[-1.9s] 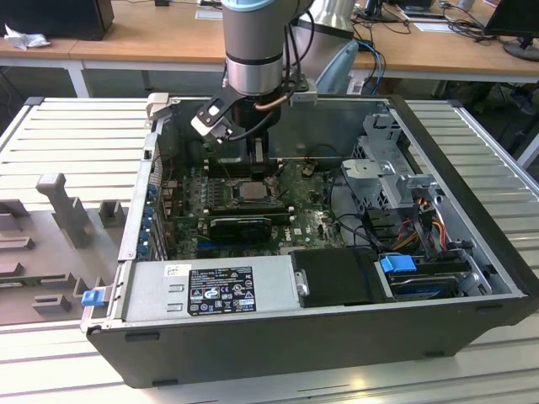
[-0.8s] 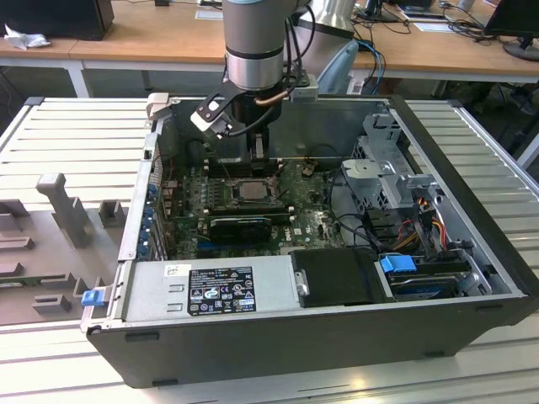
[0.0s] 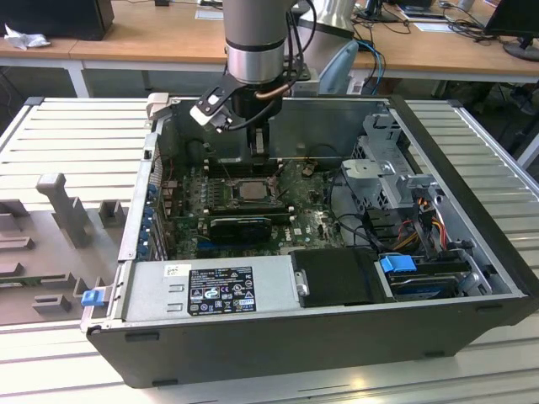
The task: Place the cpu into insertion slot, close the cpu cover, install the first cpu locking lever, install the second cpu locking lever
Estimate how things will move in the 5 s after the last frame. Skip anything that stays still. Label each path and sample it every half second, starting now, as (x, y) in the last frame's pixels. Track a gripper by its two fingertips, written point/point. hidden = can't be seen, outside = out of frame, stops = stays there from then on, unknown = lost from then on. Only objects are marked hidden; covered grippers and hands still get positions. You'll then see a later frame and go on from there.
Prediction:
gripper: (258, 172)/(258, 172) (259, 169)/(259, 169) (266, 169)/(266, 169) (272, 168)/(272, 168) (274, 164)/(274, 164) (282, 164)/(282, 164) (292, 164)/(292, 163) (303, 166)/(303, 166) (307, 169)/(307, 169) (300, 172)/(300, 172) (292, 173)/(292, 172)

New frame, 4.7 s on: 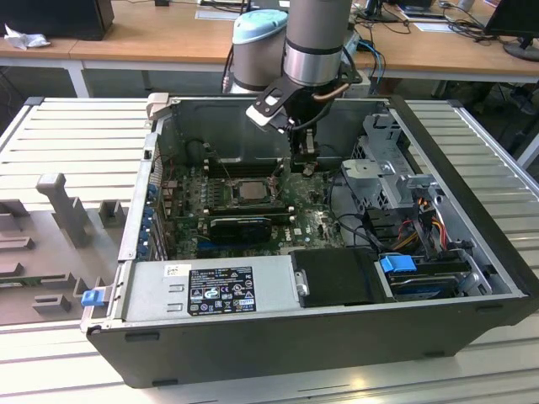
metal cpu cover: (276, 178) (275, 178) (269, 181) (256, 189) stops
gripper: (296, 172)/(296, 172) (290, 173)/(290, 172) (281, 174)/(281, 174) (275, 178)/(275, 178) (273, 181)/(273, 181) (264, 182)/(264, 181) (257, 182)/(257, 182) (253, 182)/(253, 182) (253, 181)/(253, 180) (253, 179)/(253, 179) (253, 175)/(253, 175)

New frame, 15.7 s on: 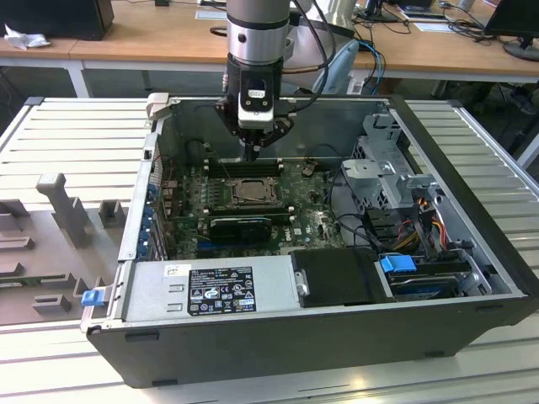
gripper: (251, 160)/(251, 160) (251, 160)/(251, 160) (251, 160)/(251, 160) (251, 160)/(251, 160) (251, 160)/(251, 160) (251, 161)/(251, 161) (251, 161)/(250, 161) (250, 162)/(250, 162) (241, 162)/(240, 162) (233, 162)/(233, 162) (229, 163)/(229, 163)

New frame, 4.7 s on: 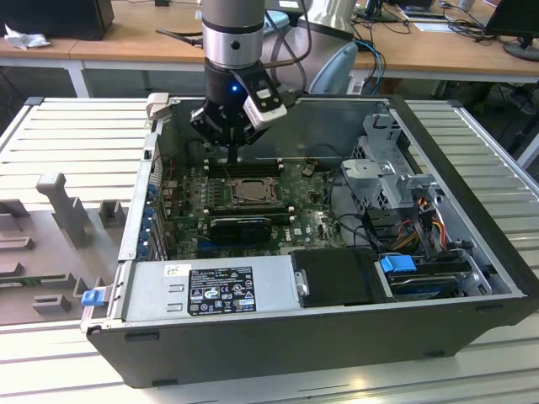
gripper: (233, 163)/(232, 163) (227, 163)/(226, 163) (219, 164)/(219, 164) (212, 166)/(212, 166) (209, 164)/(209, 164) (210, 160)/(209, 160) (214, 158)/(213, 158) (216, 158)/(215, 158) (219, 158)/(219, 158) (224, 158)/(223, 158) (227, 158)/(227, 158)

